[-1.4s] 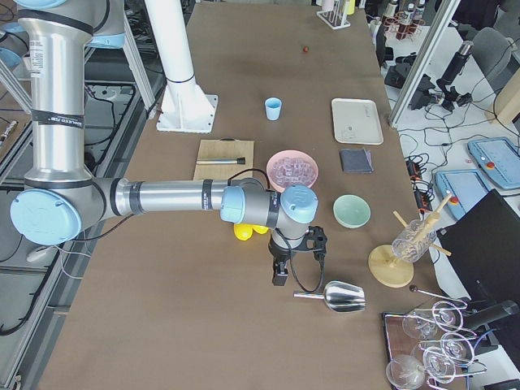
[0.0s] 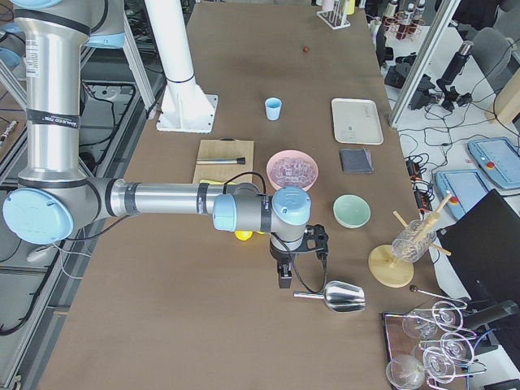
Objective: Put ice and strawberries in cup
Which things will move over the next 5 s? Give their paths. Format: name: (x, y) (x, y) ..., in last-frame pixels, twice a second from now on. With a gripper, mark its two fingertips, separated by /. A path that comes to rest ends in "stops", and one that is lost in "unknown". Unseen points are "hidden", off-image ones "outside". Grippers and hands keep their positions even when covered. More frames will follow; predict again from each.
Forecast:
clear ice cube: (288, 176) (288, 176) (288, 176) (288, 176) (288, 176) (288, 176) (288, 175) (289, 169) (292, 146) (288, 126) (282, 111)
robot's left gripper: outside outside stops
robot's right gripper: (279, 255)/(281, 284) (293, 235)/(297, 261) (298, 190)/(300, 212) (296, 161)/(297, 180) (288, 161)/(289, 177) (286, 167)/(287, 178) (286, 168)/(287, 179) (288, 166)/(288, 171) (292, 142)/(292, 147) (288, 114)/(288, 118) (277, 99)/(276, 102)

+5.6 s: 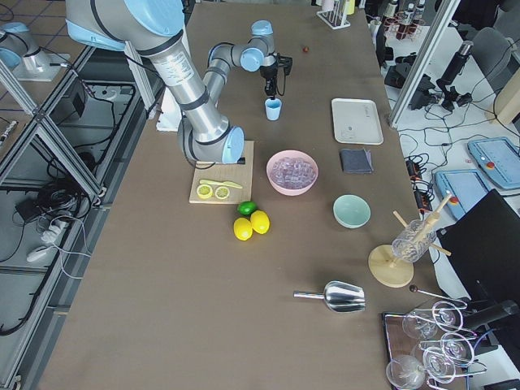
clear ice cube: (294, 182) (294, 182) (294, 182) (294, 182) (294, 182) (294, 182) (294, 182) (294, 182) (295, 166) (296, 149) (297, 133)
robot's right gripper: (274, 95)/(273, 100) (283, 94)/(280, 107) (298, 122)/(299, 138) (302, 147)/(304, 163) (302, 163)/(304, 179) (298, 170)/(299, 186) (297, 171)/(297, 184) (295, 171)/(295, 184) (295, 173)/(295, 179) (296, 158)/(297, 162) (298, 126)/(297, 130)

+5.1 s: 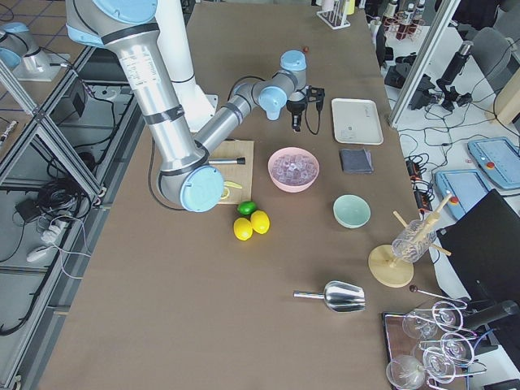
clear ice cube: (297, 131) (283, 103) hidden hidden hidden hidden hidden hidden hidden hidden hidden
clear ice cube: (292, 172) (292, 172) (292, 172) (292, 172) (292, 172) (292, 172) (292, 172) (292, 172) (292, 172) (292, 169) (291, 157)
robot's right gripper: (297, 123)/(296, 127) (284, 100)/(282, 103) (279, 92)/(278, 95) (279, 88)/(275, 98) (282, 91)/(278, 104) (291, 115)/(291, 130) (296, 136)/(297, 153) (297, 152)/(298, 169) (295, 157)/(295, 172) (292, 160)/(292, 172) (291, 158)/(291, 164)

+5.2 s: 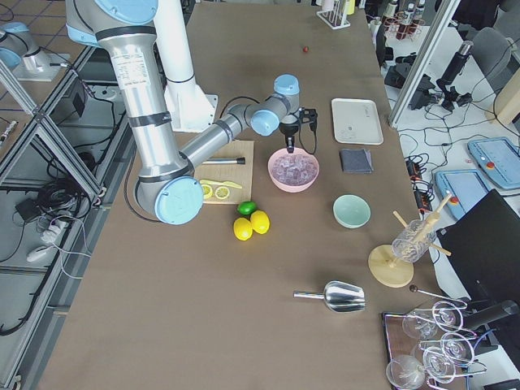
clear ice cube: (291, 152) (285, 134) (279, 116) (273, 98) hidden hidden hidden hidden hidden hidden hidden
robot's left gripper: outside/(298, 5) (302, 0)/(298, 5) (302, 1)/(298, 6) (301, 1)/(298, 6) (301, 3)/(297, 7) (301, 3)/(297, 7) (301, 3)/(297, 7) (301, 5)/(296, 10) (299, 11)/(294, 16) (301, 25)/(295, 31) (307, 37)/(302, 44)
robot's right gripper: (290, 148)/(291, 154) (287, 111)/(287, 116) (274, 98)/(274, 103) (273, 93)/(272, 98) (275, 92)/(273, 99) (275, 95)/(272, 107) (296, 125)/(296, 139) (312, 167)/(316, 186) (288, 227)/(296, 252) (271, 250)/(276, 278) (270, 251)/(275, 278)

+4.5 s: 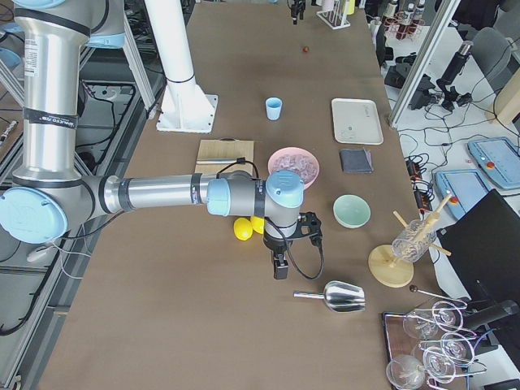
red strawberry: (305, 50) (305, 50) (305, 50) (305, 50) (305, 50) (305, 50) (305, 50) (305, 50) (305, 50) (300, 57) (290, 71)
robot's left gripper: (301, 25)/(295, 30) (307, 37)/(302, 44) (307, 43)/(302, 51) (307, 45)/(301, 52) (307, 46)/(302, 53) (306, 48)/(302, 53) (305, 49)/(301, 54) (306, 50)/(304, 53) (305, 53)/(304, 55) (291, 75)/(291, 76) (274, 95)/(274, 95)

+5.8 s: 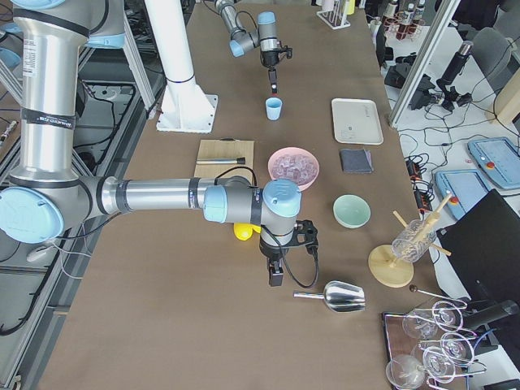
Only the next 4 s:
robot's left gripper: (274, 98)/(273, 98) (271, 97)/(271, 97) (273, 94)/(273, 95) (288, 74)/(286, 77) (300, 43)/(296, 47) (304, 14)/(299, 19) outside outside outside
robot's right gripper: (268, 254)/(272, 282) (268, 255)/(272, 282) (268, 255)/(272, 283) (267, 256)/(271, 285) (267, 258)/(270, 286) (266, 258)/(270, 286) (267, 258)/(271, 286) (267, 258)/(271, 286) (264, 263)/(267, 292)

